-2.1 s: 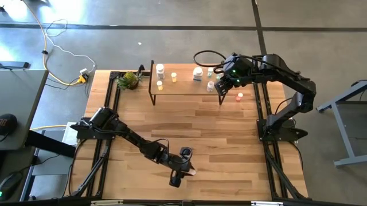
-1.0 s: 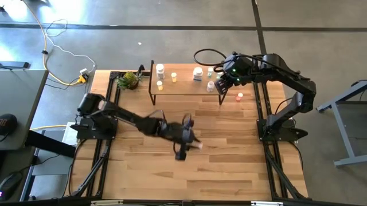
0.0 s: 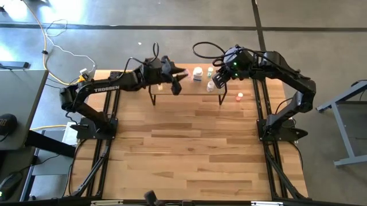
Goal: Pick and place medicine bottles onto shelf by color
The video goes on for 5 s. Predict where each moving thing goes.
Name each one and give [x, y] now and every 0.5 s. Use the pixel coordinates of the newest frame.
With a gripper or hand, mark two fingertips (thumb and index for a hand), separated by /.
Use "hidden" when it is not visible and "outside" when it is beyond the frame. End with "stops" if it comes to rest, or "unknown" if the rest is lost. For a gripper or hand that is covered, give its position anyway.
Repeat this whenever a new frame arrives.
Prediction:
pink medicine bottle: [186, 73] [178, 62] [183, 71] [185, 75] stops
human hand: outside [144, 203]/[143, 196] [151, 202]/[151, 195] [153, 203]/[153, 196] [154, 203]/[154, 196] [152, 201]/[152, 194] [148, 203]/[147, 197] outside outside outside outside
robot's left gripper: [186, 71]/[188, 75] [179, 60]/[181, 63] [184, 69]/[186, 72] [184, 71]/[186, 74] [185, 72]/[187, 76] [185, 72]/[187, 77] [182, 66]/[186, 72] [177, 66]/[181, 73] [177, 77]/[180, 84] [180, 84]/[182, 91] [174, 82]/[177, 89]
robot's right gripper: [217, 72]/[221, 68] [220, 63]/[225, 60] [221, 61]/[226, 58] [221, 62]/[226, 59] [221, 62]/[226, 59] [221, 62]/[226, 59] [222, 61]/[227, 57] [239, 63]/[244, 60] [241, 75]/[246, 74] [243, 86]/[248, 86] [240, 94]/[245, 94]

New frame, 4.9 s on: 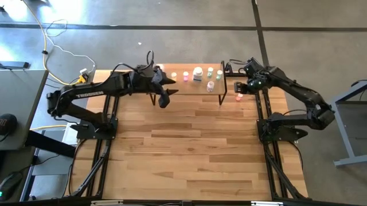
coral red medicine bottle: [239, 97] [239, 97] [239, 97] [239, 96] [241, 93] [242, 89] [242, 82] hidden [223, 60] [212, 66] hidden
robot's right gripper: [240, 93]/[245, 93] [238, 91]/[245, 92] [237, 94]/[243, 95] [238, 96]/[243, 97] [238, 97]/[241, 97] [238, 96]/[241, 96] [240, 85]/[243, 85] [237, 71]/[241, 70] [225, 59]/[228, 58] [215, 65]/[218, 63] [203, 74]/[206, 72]

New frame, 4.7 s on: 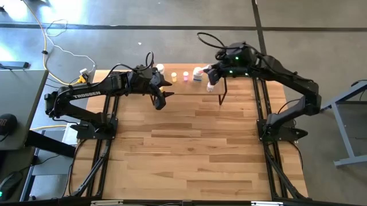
coral red medicine bottle: [205, 70] hidden hidden hidden hidden hidden hidden [219, 83] stops
robot's left gripper: [172, 85]/[174, 93] [172, 85]/[174, 93] [172, 85]/[174, 93] [172, 85]/[174, 93] [172, 85]/[174, 93] [171, 86]/[173, 93] [171, 86]/[173, 93] [171, 86]/[173, 93] [170, 85]/[173, 93] [160, 90]/[163, 97] [143, 93]/[146, 99]
robot's right gripper: [205, 69]/[208, 67] [212, 78]/[215, 76] [218, 86]/[221, 83] [218, 85]/[221, 83] [218, 85]/[221, 83] [218, 86]/[221, 84] [217, 86]/[221, 82] [215, 80]/[220, 76] [215, 77]/[220, 73] [211, 73]/[215, 69] [193, 62]/[198, 58]

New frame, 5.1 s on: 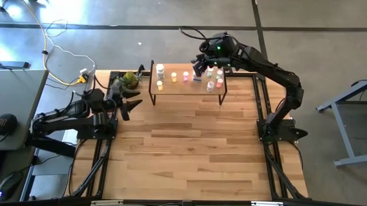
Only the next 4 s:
robot's left gripper: [141, 93]/[143, 100] [143, 99]/[144, 105] [145, 102]/[147, 107] stops
robot's right gripper: [192, 61]/[197, 57] [207, 54]/[212, 49] [226, 69]/[231, 64] [237, 92]/[240, 86] [239, 96]/[241, 91] [233, 104]/[235, 101] stops

